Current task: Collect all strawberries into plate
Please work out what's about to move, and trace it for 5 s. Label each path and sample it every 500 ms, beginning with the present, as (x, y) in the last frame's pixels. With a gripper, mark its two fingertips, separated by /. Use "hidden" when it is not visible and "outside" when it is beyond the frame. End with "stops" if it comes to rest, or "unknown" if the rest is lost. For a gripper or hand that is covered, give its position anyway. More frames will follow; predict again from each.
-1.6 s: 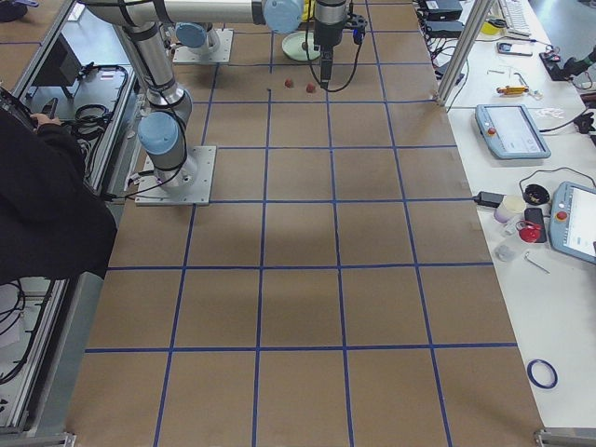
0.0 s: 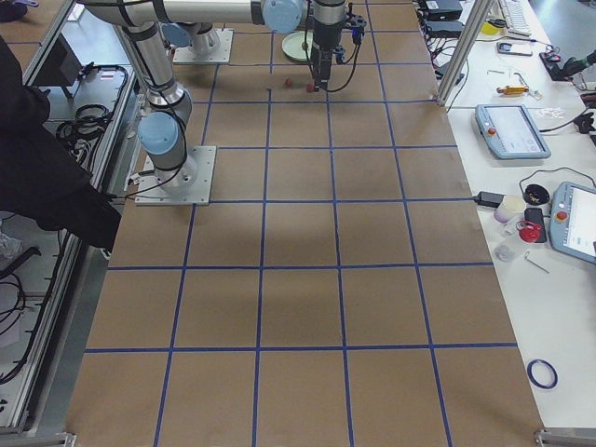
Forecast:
red strawberry: (310, 88) (311, 81) (312, 73) (310, 66) (305, 59) (303, 55) hidden hidden hidden hidden hidden
robot's left gripper: (315, 79)/(316, 91) (312, 85)/(312, 92) (313, 79)/(314, 84) (309, 59)/(309, 64) (304, 50)/(304, 54) (304, 49)/(303, 57) (304, 55)/(304, 68) (296, 67)/(297, 80) (291, 73)/(291, 85) (290, 77)/(290, 88) (289, 81)/(289, 86)

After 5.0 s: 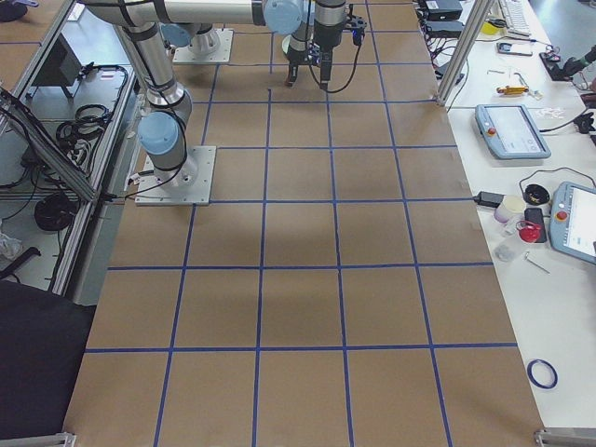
red strawberry: (289, 83) (294, 71) (299, 60) (297, 54) (294, 51) (290, 48) stops
robot's left gripper: (289, 81)/(289, 86) (295, 72)/(295, 77) (303, 48)/(303, 52) (297, 42)/(296, 47) (302, 33)/(300, 45) outside/(315, 11) outside outside/(331, 2) outside outside outside

